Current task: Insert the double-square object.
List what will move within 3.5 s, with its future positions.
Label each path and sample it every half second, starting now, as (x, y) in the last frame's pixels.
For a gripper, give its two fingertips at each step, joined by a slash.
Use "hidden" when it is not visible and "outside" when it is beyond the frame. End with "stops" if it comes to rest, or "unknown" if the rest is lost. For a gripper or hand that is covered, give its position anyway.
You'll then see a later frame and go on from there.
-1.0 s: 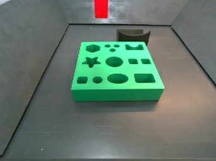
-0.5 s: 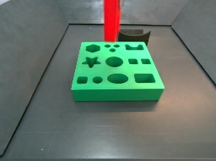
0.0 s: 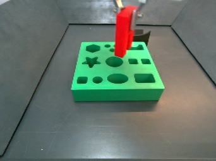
red double-square peg: (125, 30) (129, 39) (134, 43) (137, 44) (141, 44) (140, 49) (139, 54) (138, 58)
robot gripper: (133, 29)/(122, 25) (136, 39)/(127, 34) (138, 43)/(131, 38) (140, 44)/(136, 39) (143, 45)/(140, 40) (142, 50)/(140, 45) (141, 55)/(139, 49) (140, 59)/(138, 53)

